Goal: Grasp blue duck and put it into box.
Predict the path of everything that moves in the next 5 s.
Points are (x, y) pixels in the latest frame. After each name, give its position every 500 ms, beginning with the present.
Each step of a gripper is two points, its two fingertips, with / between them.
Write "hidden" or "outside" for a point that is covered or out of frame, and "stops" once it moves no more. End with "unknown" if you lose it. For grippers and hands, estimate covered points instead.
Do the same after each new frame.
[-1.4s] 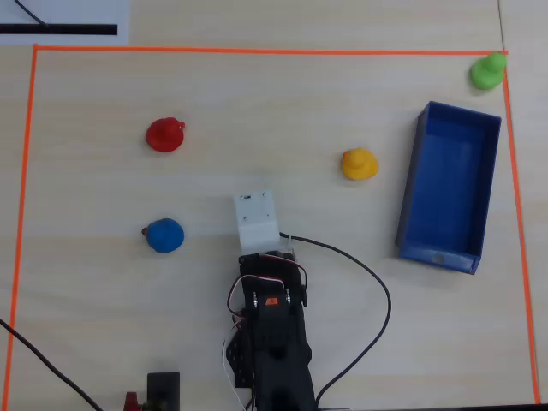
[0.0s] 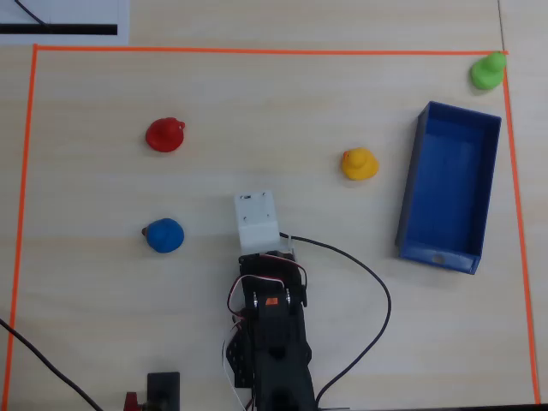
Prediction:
gripper: (266, 256)/(263, 256) (266, 256)/(263, 256) (266, 256)/(263, 256) (248, 258)/(248, 258) (166, 246)/(132, 267) (171, 215)/(137, 235) (181, 230)/(148, 249) (175, 231)/(142, 249) (181, 218)/(172, 223) (296, 125)/(287, 125) (488, 188)/(482, 183)

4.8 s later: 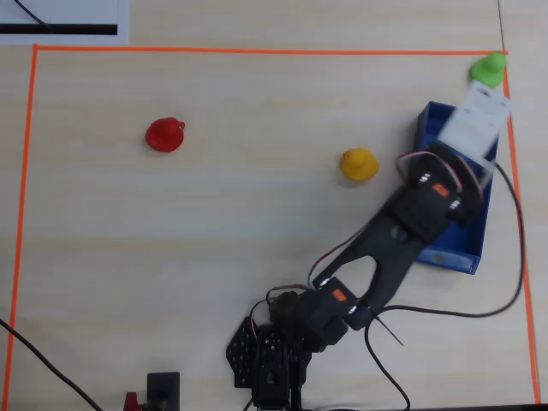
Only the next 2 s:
gripper: (444, 160)/(437, 155) (488, 186)/(483, 180) (476, 186)/(463, 176) (457, 165)/(436, 149) (256, 174)/(256, 174)

